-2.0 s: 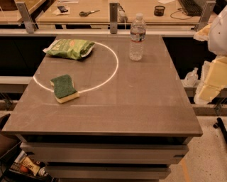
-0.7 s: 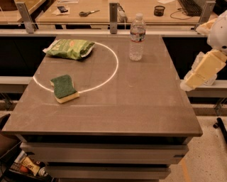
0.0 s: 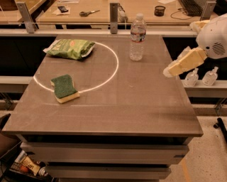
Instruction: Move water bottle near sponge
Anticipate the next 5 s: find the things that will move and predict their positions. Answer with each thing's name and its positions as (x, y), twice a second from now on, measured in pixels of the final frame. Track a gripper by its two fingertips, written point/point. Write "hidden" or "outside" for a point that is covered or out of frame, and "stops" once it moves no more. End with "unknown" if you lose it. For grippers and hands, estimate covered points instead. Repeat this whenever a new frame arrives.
clear plastic water bottle: (138, 38) (138, 38) (138, 38) (138, 38) (138, 38) (138, 38) (138, 38) (138, 38) (136, 39) (134, 39) (133, 39)
white gripper with yellow fingers: (165, 73)/(191, 26) (155, 69)/(183, 33) (149, 64)/(178, 34) (145, 58)/(175, 32) (143, 55)/(172, 31) (138, 52)/(168, 30) (132, 48)/(161, 27) (127, 46)/(155, 25) (124, 42)/(147, 26) (124, 38)/(139, 29) (124, 37)/(136, 29)

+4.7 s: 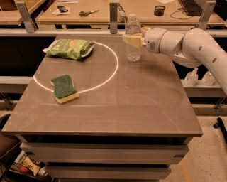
clear plastic water bottle: (133, 39) (133, 39) (132, 39) (133, 38) (129, 40) (122, 47) (110, 58) (101, 66) (95, 70) (92, 71) (92, 72)
white gripper with yellow fingers: (124, 37)/(137, 29) (124, 37)/(136, 29) (123, 37)/(136, 30) (123, 36)/(137, 28) (120, 38)/(134, 30) (112, 45)/(126, 35) (100, 57)/(114, 46) (89, 65)/(105, 54) (83, 69)/(99, 57) (80, 70)/(96, 58) (77, 73)/(97, 57)

